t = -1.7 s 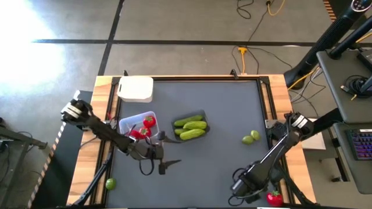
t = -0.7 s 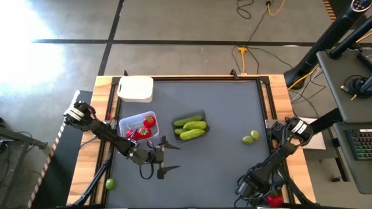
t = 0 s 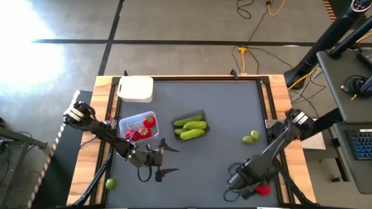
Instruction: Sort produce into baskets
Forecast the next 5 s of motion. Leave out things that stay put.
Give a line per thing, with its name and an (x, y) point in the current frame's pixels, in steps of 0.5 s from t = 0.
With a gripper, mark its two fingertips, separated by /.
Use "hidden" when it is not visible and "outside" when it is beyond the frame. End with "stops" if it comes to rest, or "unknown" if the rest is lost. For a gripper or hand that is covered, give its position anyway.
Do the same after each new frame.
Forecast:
red tomato: (263, 189) hidden hidden hidden hidden hidden (167, 157) (164, 153) (153, 141) (141, 129) (136, 123)
robot's left gripper: (180, 153)/(179, 169) (168, 160)/(165, 176) (153, 170)/(149, 185) (154, 163)/(152, 178) (156, 150)/(159, 165) (159, 154)/(160, 169) (163, 152)/(166, 167) (167, 152)/(170, 163) (148, 130)/(152, 141) (133, 120)/(140, 128) (132, 118)/(139, 126)
robot's right gripper: (260, 195)/(269, 187) (195, 168)/(198, 158) (170, 165)/(168, 154) (170, 166)/(166, 155) (168, 167)/(165, 153) (167, 168)/(164, 153) (167, 167)/(164, 152) (178, 169)/(176, 154) (186, 172)/(187, 157) (184, 168)/(185, 153) (189, 160)/(190, 146)

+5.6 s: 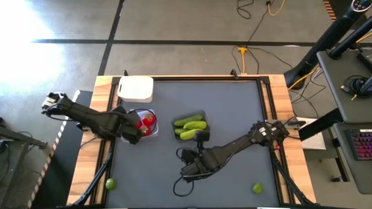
small green fruit: hidden hidden hidden (248, 140) (248, 141) hidden hidden hidden (183, 105) stops
robot's left gripper: (129, 116)/(136, 129) (157, 129)/(161, 146) (158, 136)/(160, 152) (158, 136)/(159, 151) (158, 136)/(160, 151) (156, 127)/(160, 142) (158, 95)/(163, 107) (166, 90)/(171, 100) (172, 94)/(176, 104) (182, 96)/(184, 106) (185, 99)/(185, 108)
robot's right gripper: (193, 154)/(195, 138) (200, 137)/(204, 122) (239, 133)/(248, 122) (243, 145)/(251, 134) (244, 147)/(249, 139) (228, 127)/(231, 121) (191, 97)/(192, 92) (183, 107)/(183, 101) (187, 109)/(187, 98) (195, 103)/(197, 91) (199, 104)/(202, 91)

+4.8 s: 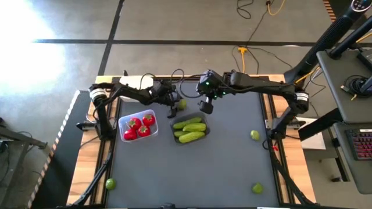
small green fruit: (181, 105) hidden hidden hidden hidden (135, 90) stops
small green fruit: (255, 135) (255, 135) (255, 135) (255, 135) (255, 135) (255, 135) (255, 135) (255, 135) (255, 135) (254, 134) (244, 131)
robot's left gripper: (184, 99)/(184, 109) (185, 100)/(185, 106) (151, 81)/(155, 86) (140, 85)/(145, 88) (134, 87)/(140, 91) (135, 81)/(144, 86) (162, 93)/(167, 102) (168, 112)/(169, 123) (168, 115)/(169, 126) (168, 119)/(168, 130) (166, 117)/(167, 129)
robot's right gripper: (198, 103)/(200, 90) (198, 105)/(202, 92) (199, 105)/(202, 94) (207, 109)/(210, 98) (221, 115)/(226, 104) (223, 126)/(229, 115) (241, 135)/(247, 124) (252, 139)/(260, 129) (251, 139)/(258, 130) (253, 139)/(256, 132) (234, 131)/(236, 126)

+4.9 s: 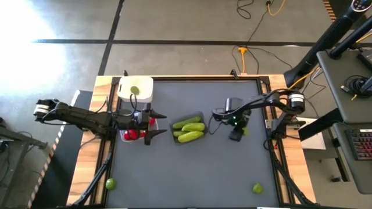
small green fruit: (244, 131) hidden hidden hidden hidden hidden hidden hidden (172, 182) stops
dark basket with cucumbers: (189, 128) (177, 127) (177, 127) (177, 127) (177, 129) (178, 132) (180, 134) stops
robot's left gripper: (167, 118)/(167, 130) (166, 118)/(166, 130) (157, 107)/(162, 117) (164, 102)/(168, 110) (186, 105)/(188, 112) (195, 106)/(197, 113) (176, 156)/(174, 165) (165, 173)/(165, 183) (171, 173)/(173, 188) (173, 175)/(175, 190) (172, 173)/(174, 185)
robot's right gripper: (242, 135)/(244, 130) (222, 131)/(223, 126) (210, 147)/(211, 141) (210, 148)/(211, 142) (212, 151)/(213, 146) (210, 154)/(210, 148) (191, 175)/(190, 169) (181, 187)/(180, 180) (182, 189)/(180, 176) (191, 193)/(192, 176) (202, 186)/(203, 169)

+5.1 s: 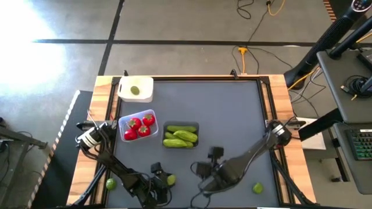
small green fruit: (170, 180) hidden hidden hidden hidden (145, 86) stops
robot's left gripper: (173, 175)/(175, 184) (171, 173)/(174, 179) (164, 125)/(168, 129) (142, 89)/(148, 90) (136, 84)/(142, 85) (139, 82)/(148, 84) (151, 88)/(160, 92) (163, 107)/(169, 115) (165, 119)/(171, 127) (164, 124)/(169, 132) (149, 161)/(147, 172)
robot's right gripper: (206, 176)/(208, 161) (219, 148)/(221, 137) (235, 158)/(237, 149) (234, 137)/(235, 130) (237, 130)/(242, 124) (243, 142)/(250, 131) (256, 170)/(262, 156) (254, 202)/(263, 190) (256, 197)/(265, 185) (258, 196)/(264, 185) (236, 193)/(240, 186)

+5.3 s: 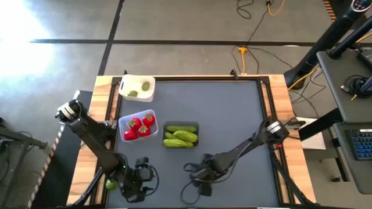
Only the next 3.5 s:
robot's left gripper: (154, 177)/(153, 188) (157, 180)/(157, 191) (165, 177)/(168, 191) (180, 172)/(186, 186) (182, 175)/(187, 184) (172, 160)/(174, 163) (148, 108)/(151, 111) (140, 86)/(144, 88)
robot's right gripper: (203, 184)/(204, 175) (187, 186)/(184, 177) (190, 182)/(185, 169) (210, 183)/(207, 167) (227, 185)/(225, 169) (229, 167)/(231, 152) (214, 147)/(220, 134) (211, 103)/(222, 94)

